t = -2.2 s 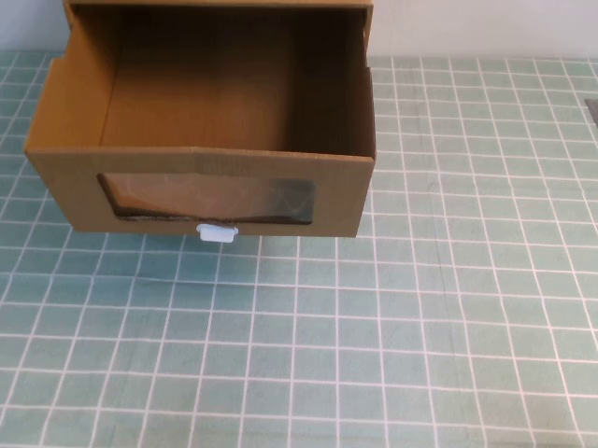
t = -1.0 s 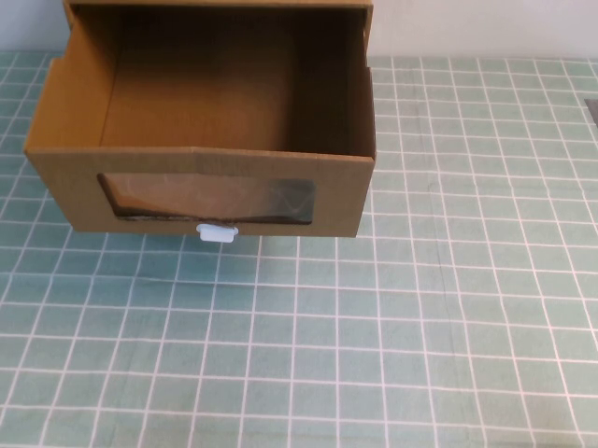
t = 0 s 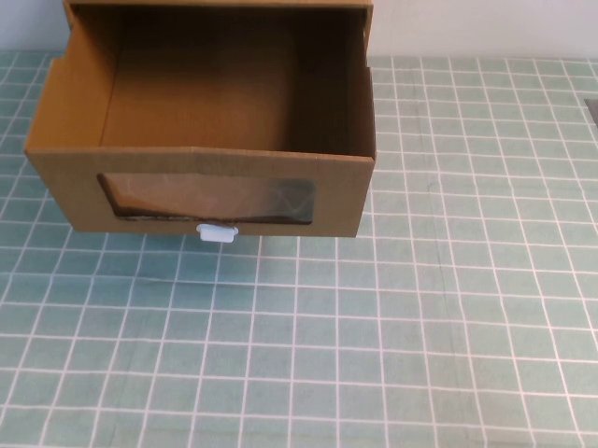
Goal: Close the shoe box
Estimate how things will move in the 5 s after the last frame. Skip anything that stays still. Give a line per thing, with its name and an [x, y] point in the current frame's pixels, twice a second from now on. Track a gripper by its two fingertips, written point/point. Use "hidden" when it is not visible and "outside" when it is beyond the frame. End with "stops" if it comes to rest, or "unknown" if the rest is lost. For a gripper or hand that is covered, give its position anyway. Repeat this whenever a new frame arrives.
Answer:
brown cardboard drawer with window: [205, 123] [205, 123] [205, 123] [205, 123] [205, 123] [205, 123] [205, 124] [206, 124] [206, 124] [209, 121] [209, 104]
right gripper: outside outside outside outside outside outside [365, 237]/[364, 226] [289, 253]/[293, 245] [225, 266]/[233, 259] [210, 247]/[219, 243] [213, 202]/[222, 198]

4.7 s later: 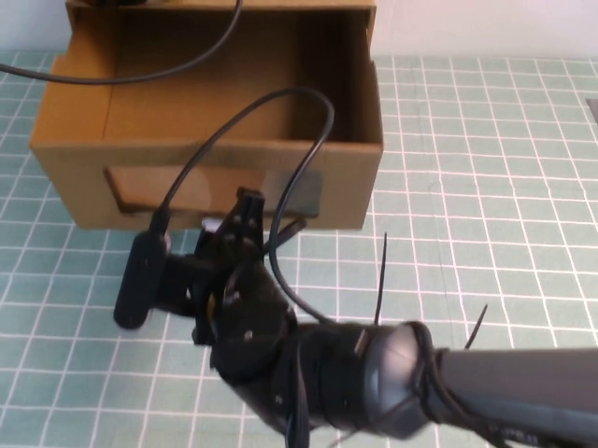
brown cardboard drawer with window: [210, 119] [209, 93] [215, 77] [223, 72] [211, 73] [200, 74] [198, 71] stops
stacked brown cardboard shoe boxes: [221, 103] [219, 101] [222, 104] [225, 108] [212, 110] [202, 111] [201, 109] stops
right gripper: [211, 231]/[221, 228] [213, 182]/[223, 178] [228, 146]/[238, 142] [236, 127]/[245, 123] [231, 117]/[238, 111] [227, 112]/[233, 105] outside outside outside outside outside

